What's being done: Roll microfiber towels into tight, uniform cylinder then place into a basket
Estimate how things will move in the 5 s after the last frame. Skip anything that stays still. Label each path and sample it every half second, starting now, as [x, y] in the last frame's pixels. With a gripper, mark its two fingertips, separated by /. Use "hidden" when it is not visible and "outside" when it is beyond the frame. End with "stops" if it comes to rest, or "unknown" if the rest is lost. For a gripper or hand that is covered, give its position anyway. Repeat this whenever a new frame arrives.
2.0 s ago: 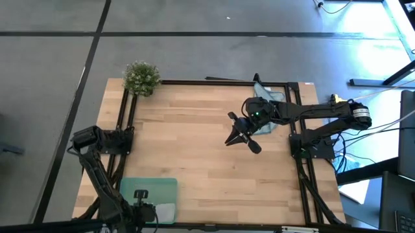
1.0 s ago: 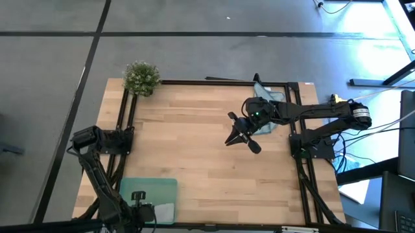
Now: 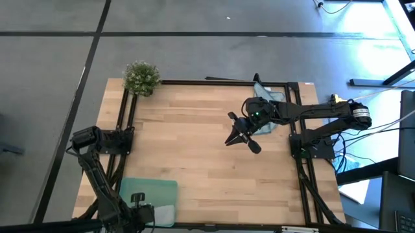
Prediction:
robot's left gripper: [147, 217]/[147, 222] [145, 217]/[144, 225] [144, 214]/[143, 223] [145, 227]/outside outside [154, 226]/outside [156, 222]/[154, 232] [159, 174]/[162, 183] [181, 147]/[185, 155] [185, 133]/[187, 141] [188, 121]/[190, 129]
robot's right gripper: [226, 146]/[225, 144] [226, 146]/[225, 144] [226, 146]/[225, 144] [226, 146]/[225, 144] [226, 146]/[225, 144] [226, 146]/[225, 144] [226, 146]/[225, 144] [226, 146]/[225, 144] [225, 145]/[224, 143] [231, 126]/[231, 126] [253, 116]/[254, 115]

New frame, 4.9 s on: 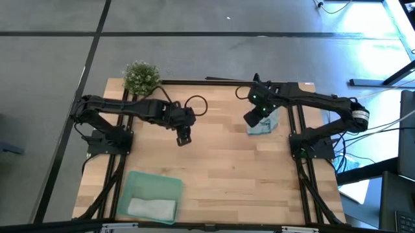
light blue microfiber towel: [265, 111] [265, 111] [265, 111] [265, 111] [262, 111] [244, 111] [229, 110] [218, 111] [217, 120] [215, 124] [215, 124]
robot's left gripper: [188, 122]/[190, 130] [188, 121]/[190, 128] [188, 121]/[190, 128] [188, 122]/[190, 130] [188, 122]/[190, 130] [188, 122]/[190, 130] [188, 122]/[190, 130] [188, 122]/[190, 130] [188, 122]/[190, 130] [186, 121]/[188, 129] [181, 111]/[184, 118]
robot's right gripper: [253, 117]/[254, 117] [255, 115]/[258, 113] [255, 119]/[258, 116] [255, 118]/[258, 116] [256, 118]/[257, 117] [243, 112]/[243, 112] [220, 110]/[220, 110] [217, 112]/[217, 112] [217, 125]/[217, 124] [212, 117]/[214, 114] [203, 99]/[204, 96]

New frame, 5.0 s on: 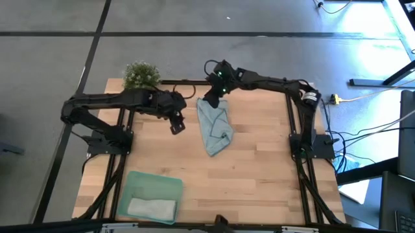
robot's left gripper: [181, 111]/[184, 118] [179, 106]/[182, 113] [178, 103]/[182, 110] stops
robot's right gripper: [203, 99]/[204, 96] [199, 97]/[201, 94] [198, 97]/[200, 94] [198, 99]/[200, 96] [199, 98]/[199, 98] [210, 91]/[210, 91] [235, 85]/[235, 85] [235, 86]/[236, 84] [223, 98]/[224, 95] [223, 127]/[221, 125] [216, 123]/[215, 120]

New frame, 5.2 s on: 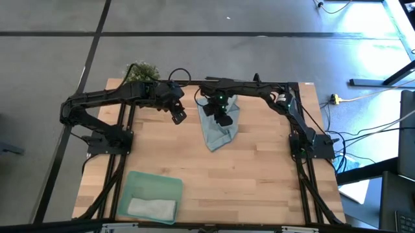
robot's right gripper: [217, 123]/[215, 120] [219, 122]/[218, 119] [219, 121]/[217, 118] [218, 124]/[218, 123] [228, 118]/[228, 118] [245, 120]/[245, 120] [246, 121]/[246, 121] [235, 120]/[236, 117] [234, 119]/[236, 116] [234, 120]/[236, 117] [238, 118]/[238, 118]

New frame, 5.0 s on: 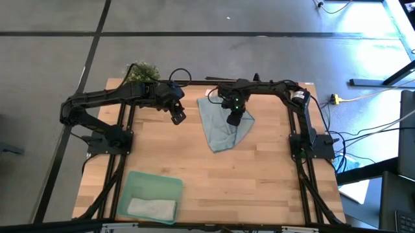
light blue microfiber towel: [224, 120] [226, 121] [226, 121] [225, 120] [223, 119] [223, 119] [222, 117] [221, 116] [220, 114] [219, 113] [219, 110]
robot's left gripper: [180, 102]/[184, 109] [180, 102]/[184, 109] [186, 109]/[189, 116] [212, 116]/[212, 124] [230, 123]/[233, 129] [229, 123]/[232, 129] [229, 123]/[233, 129] [230, 131]/[233, 137] [222, 133]/[227, 137] [217, 133]/[223, 136] [214, 126]/[220, 128]
robot's right gripper: [238, 118]/[238, 118] [250, 121]/[250, 121] [256, 126]/[256, 126] [246, 117]/[246, 117] [239, 106]/[239, 106] [239, 105]/[239, 105] [236, 96]/[236, 96] [234, 85]/[234, 85] [233, 81]/[233, 81] [233, 76]/[233, 76] [234, 71]/[234, 71]

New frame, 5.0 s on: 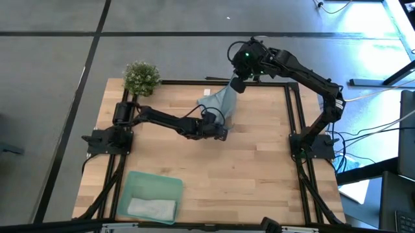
light blue microfiber towel: [219, 110] [220, 110] [219, 110] [219, 111] [219, 112] [219, 113] [220, 119] [222, 130] [223, 125] stops
robot's left gripper: [214, 126]/[220, 128] [215, 124]/[217, 125] [214, 126]/[214, 126] [204, 125]/[204, 125] [199, 127]/[199, 127] [199, 127]/[199, 127] [198, 127]/[198, 127] [196, 129]/[196, 129] stops
robot's right gripper: [234, 71]/[234, 71] [234, 62]/[234, 62] [237, 69]/[237, 69] [231, 87]/[231, 86] [234, 98]/[235, 95] [231, 113]/[232, 111] [231, 124]/[232, 123] [229, 132]/[229, 131] [234, 110]/[235, 109] [239, 96]/[241, 94] [239, 99]/[242, 96]

